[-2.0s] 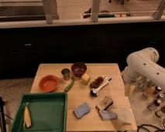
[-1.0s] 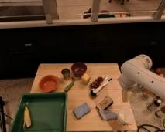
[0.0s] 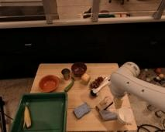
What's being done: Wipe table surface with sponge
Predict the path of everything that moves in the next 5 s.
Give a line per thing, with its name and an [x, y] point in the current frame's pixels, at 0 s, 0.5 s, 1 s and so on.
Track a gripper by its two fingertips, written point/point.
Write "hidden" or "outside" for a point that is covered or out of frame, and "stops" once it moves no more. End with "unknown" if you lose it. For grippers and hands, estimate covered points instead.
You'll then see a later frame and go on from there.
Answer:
robot's right gripper: [116, 109]/[109, 89] [112, 112]/[105, 92] [108, 116]/[100, 96] [104, 119]/[96, 99] [101, 120]/[92, 100] [97, 120]/[88, 101] [93, 120]/[85, 101] [90, 119]/[81, 101] [89, 119]/[80, 102] [88, 119]/[80, 102] [88, 119]/[79, 102]

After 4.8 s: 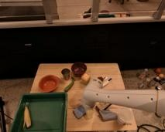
robot's right gripper: [88, 119]/[79, 102] [88, 119]/[79, 102] [87, 119]/[79, 102] [87, 119]/[79, 103] [88, 120]/[79, 103] [88, 120]/[79, 103] [88, 120]/[79, 104] [88, 120]/[79, 104] [88, 121]/[80, 104] [88, 121]/[79, 104] [85, 117]/[81, 110]

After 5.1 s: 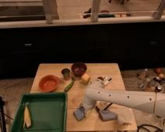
blue sponge: [81, 112] [81, 112] [82, 112] [80, 111] [78, 111] [77, 118] [84, 119] [84, 112] [80, 112] [76, 118] [79, 123]
robot's right gripper: [84, 116]/[81, 111] [83, 113]/[82, 112] [83, 111]/[83, 110] [83, 110]/[83, 109] [79, 110]/[79, 110] [78, 118]/[77, 117] [86, 119]/[86, 118] [87, 112]/[86, 111] [83, 109]/[82, 108] [74, 117]/[74, 116] [79, 121]/[78, 120]

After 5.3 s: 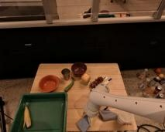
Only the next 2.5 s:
blue sponge: [84, 123] [85, 116] [79, 113] [75, 117] [79, 121] [84, 118]
robot's right gripper: [85, 121]/[84, 120] [87, 115]/[86, 114] [80, 110]/[80, 109] [74, 114]/[74, 114] [79, 119]/[78, 119] [85, 116]/[84, 116]

